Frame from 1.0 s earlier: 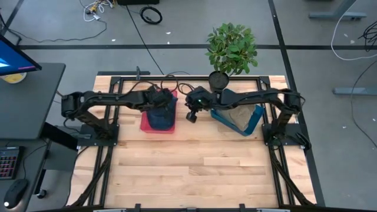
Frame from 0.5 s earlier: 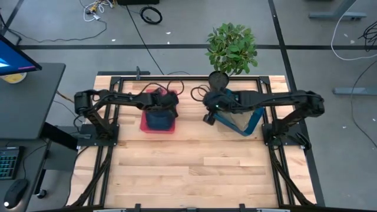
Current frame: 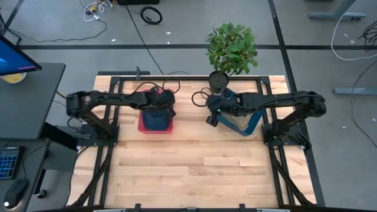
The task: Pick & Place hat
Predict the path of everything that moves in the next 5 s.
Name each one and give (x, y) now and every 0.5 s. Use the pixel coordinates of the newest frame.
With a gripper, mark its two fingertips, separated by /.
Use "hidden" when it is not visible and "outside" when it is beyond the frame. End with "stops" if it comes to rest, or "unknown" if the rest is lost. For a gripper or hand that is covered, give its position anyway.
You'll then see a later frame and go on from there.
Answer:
robot's left gripper: (169, 102)/(169, 102) (159, 97)/(159, 97) (151, 105)/(151, 105) (141, 100)/(141, 100) (140, 101)/(140, 101) (138, 107)/(138, 107) (144, 118)/(144, 118) (146, 122)/(146, 122) stops
robot's right gripper: (209, 105)/(209, 104) (219, 103)/(219, 102) (234, 106)/(234, 106) (248, 103)/(248, 103) (251, 105)/(251, 105) (246, 110)/(246, 109) (238, 117)/(238, 116) stops

